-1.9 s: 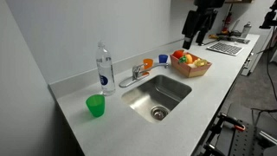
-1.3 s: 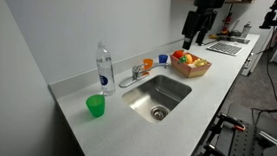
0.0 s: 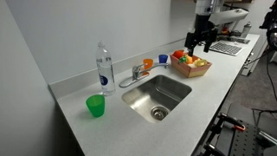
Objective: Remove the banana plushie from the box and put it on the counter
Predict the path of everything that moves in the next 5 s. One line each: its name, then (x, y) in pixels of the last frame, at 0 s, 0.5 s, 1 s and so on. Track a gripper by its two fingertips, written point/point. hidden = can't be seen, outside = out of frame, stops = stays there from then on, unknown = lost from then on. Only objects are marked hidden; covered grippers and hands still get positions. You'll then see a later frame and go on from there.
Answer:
gripper: (205, 52)/(191, 56) (203, 50)/(188, 53) (203, 50)/(188, 53) (201, 55)/(186, 57) (199, 56)/(184, 57) (199, 56)/(186, 57) (198, 61)/(185, 60) (199, 58)/(187, 58) (203, 57)/(190, 57) (207, 62)/(193, 62) (208, 62)/(194, 62)

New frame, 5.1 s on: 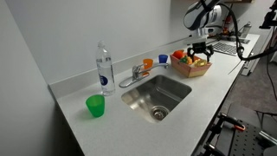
yellow banana plushie: (198, 64) (198, 64) (198, 64) (198, 64) (198, 64) (198, 64) (198, 64) (198, 64) (197, 62) (193, 57) (192, 59)
gripper: (208, 61)/(194, 62) (205, 59)/(192, 58) (202, 60)/(189, 60) (199, 57)/(187, 56) (201, 60)/(189, 59) (204, 60)/(191, 59) (205, 62)/(192, 62) (202, 65)/(193, 64) (196, 60)/(194, 60) (190, 54)/(190, 54) (186, 48)/(185, 48)

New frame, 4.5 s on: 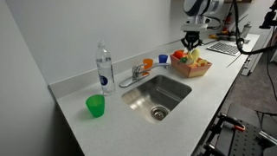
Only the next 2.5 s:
yellow banana plushie: (193, 57) (192, 59) (191, 61) (193, 66) (199, 70) (202, 74)
gripper: (190, 53)/(189, 53) (185, 48)/(185, 47) (185, 49)/(185, 49) (195, 57)/(195, 57) (200, 62)/(200, 62) (204, 65)/(203, 66)

